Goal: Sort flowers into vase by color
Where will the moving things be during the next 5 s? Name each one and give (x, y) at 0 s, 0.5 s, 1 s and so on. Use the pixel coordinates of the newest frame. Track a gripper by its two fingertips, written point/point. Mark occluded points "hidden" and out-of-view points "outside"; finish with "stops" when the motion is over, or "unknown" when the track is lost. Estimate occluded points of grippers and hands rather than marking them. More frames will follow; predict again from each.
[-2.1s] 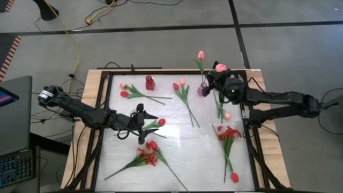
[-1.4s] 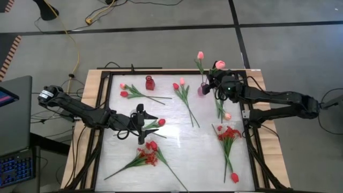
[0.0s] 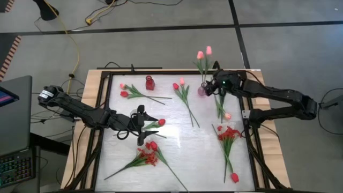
robot's left gripper: (158, 121)/(159, 131) (158, 123)/(158, 133) (157, 123)/(157, 133) (156, 124)/(156, 133) (151, 130)/(150, 139) (143, 126)/(142, 135) (152, 131)/(149, 139) (154, 129)/(151, 135) stops
robot's right gripper: (206, 82)/(212, 77) (199, 97)/(204, 92) (191, 116)/(195, 109) (183, 122)/(187, 115) (172, 136)/(174, 127) (171, 139)/(173, 130) stops

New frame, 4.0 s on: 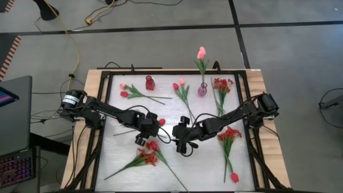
robot's left gripper: (153, 131)/(152, 134) (154, 131)/(153, 134) (153, 130)/(151, 133) (152, 130)/(150, 133) (151, 132)/(151, 133) (153, 133)/(153, 133) (155, 139)/(155, 139) (155, 136)/(155, 136) (155, 136)/(155, 136) (153, 140)/(153, 140) (156, 141)/(156, 141)
robot's right gripper: (172, 140)/(173, 131) (172, 140)/(173, 131) (171, 140)/(173, 131) (171, 140)/(173, 131) (171, 140)/(173, 131) (172, 141)/(173, 132) (173, 143)/(175, 134) (175, 148)/(177, 139) (172, 144)/(175, 136) (168, 144)/(171, 137) (164, 144)/(166, 137)

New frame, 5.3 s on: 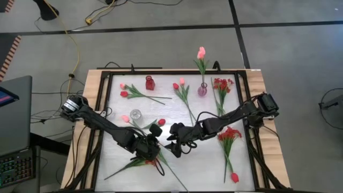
pink tulip: (143, 131) (144, 128) (146, 125) (146, 124) (142, 128) (144, 127) (144, 119) (142, 111) (138, 108) stops
robot's left gripper: (158, 141)/(158, 141) (160, 138)/(160, 138) (162, 136)/(162, 136) (163, 136)/(163, 136) (164, 134)/(163, 136) (164, 132)/(161, 137) (156, 128)/(154, 135) (147, 130)/(145, 138) (146, 128)/(144, 136) (143, 112)/(143, 120) (145, 110)/(145, 117)
robot's right gripper: (165, 146)/(167, 139) (164, 146)/(167, 139) (165, 145)/(168, 138) (166, 142)/(168, 139) (167, 141)/(167, 141) (169, 138)/(170, 138) (171, 133)/(171, 132) (168, 128)/(168, 127) (161, 123)/(161, 123) (160, 127)/(160, 126) (160, 126)/(160, 125)

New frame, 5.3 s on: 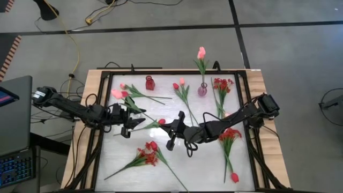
pink tulip: (136, 108) (135, 112) (135, 113) (141, 115) (148, 121) (153, 126) (153, 126) (154, 126) (157, 125) (159, 121) (168, 112)
robot's left gripper: (146, 111)/(146, 118) (146, 115)/(146, 115) (146, 116)/(146, 116) (148, 117)/(148, 117) (155, 122)/(155, 122) (158, 126)/(158, 126) (159, 127)/(159, 127) (162, 129)/(162, 129) (163, 127)/(163, 127) (162, 126)/(162, 128) (154, 117)/(154, 124)
robot's right gripper: (160, 125)/(160, 125) (159, 126)/(160, 125) (157, 131)/(159, 126) (163, 133)/(166, 122) (175, 137)/(179, 126) (174, 133)/(178, 123) (164, 133)/(166, 122) (159, 133)/(160, 123) (160, 130)/(161, 125) (160, 125)/(160, 125) (168, 117)/(168, 117)

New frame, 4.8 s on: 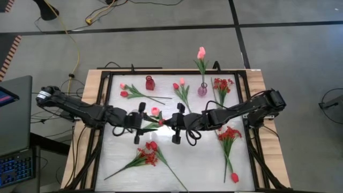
pink tulip: (160, 118) (181, 102) (210, 83) (210, 83) (210, 81) (212, 74) (215, 68) (212, 66) (209, 67) (203, 71) (200, 72)
robot's left gripper: (158, 123)/(158, 129) (155, 118)/(155, 124) (157, 118)/(156, 125) (157, 122)/(155, 129) (151, 114)/(151, 121) stops
robot's right gripper: (163, 122)/(163, 122) (180, 107)/(180, 106) (200, 91)/(201, 91) (201, 93)/(201, 92) (205, 85)/(206, 84) (212, 70)/(212, 70) (211, 69)/(211, 69) (206, 73)/(206, 73) (203, 74)/(204, 74) (202, 78)/(203, 77) (202, 82)/(207, 78)

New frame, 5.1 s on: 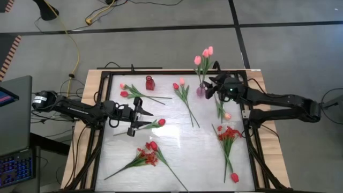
robot's right gripper: (203, 82)/(209, 78) (201, 92)/(205, 87) (191, 110)/(193, 102) (182, 121)/(185, 113) (184, 107)/(190, 104) (185, 101)/(188, 99) (186, 101)/(189, 100) (186, 104)/(190, 103) (188, 106)/(190, 105) (190, 109)/(190, 109) (189, 101)/(190, 101)

